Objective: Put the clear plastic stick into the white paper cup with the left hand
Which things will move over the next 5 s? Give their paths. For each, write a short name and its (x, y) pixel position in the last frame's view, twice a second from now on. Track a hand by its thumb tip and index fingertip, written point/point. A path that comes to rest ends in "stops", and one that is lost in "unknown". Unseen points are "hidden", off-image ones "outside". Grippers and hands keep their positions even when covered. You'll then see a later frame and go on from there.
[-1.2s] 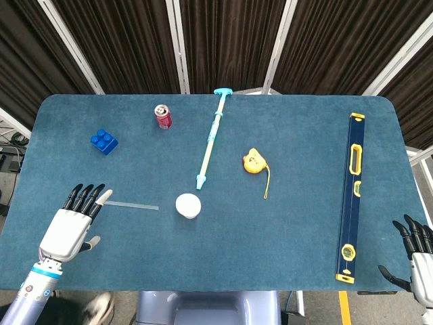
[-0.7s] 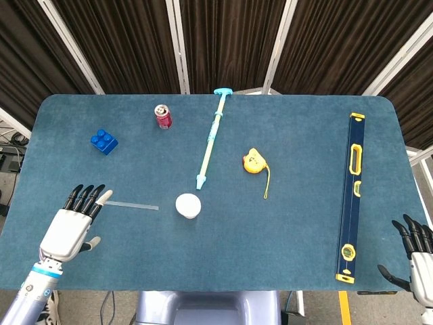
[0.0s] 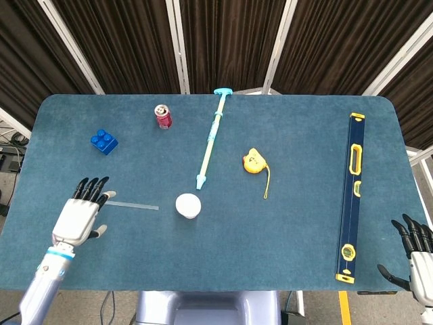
clear plastic stick: (131, 205) (131, 205) (131, 205) (132, 206) (132, 207) (145, 195) (173, 187) (196, 194) (194, 198) (197, 196) (198, 196)
left robot hand: (106, 227)/(114, 194) (122, 212)/(126, 200) (129, 210)/(132, 202) (132, 210)/(135, 204) (134, 209)/(136, 203) (149, 198)/(150, 193) (177, 189)/(177, 184) (197, 195)/(196, 190) (194, 202)/(194, 197) (187, 207)/(191, 193) (158, 216)/(162, 183)

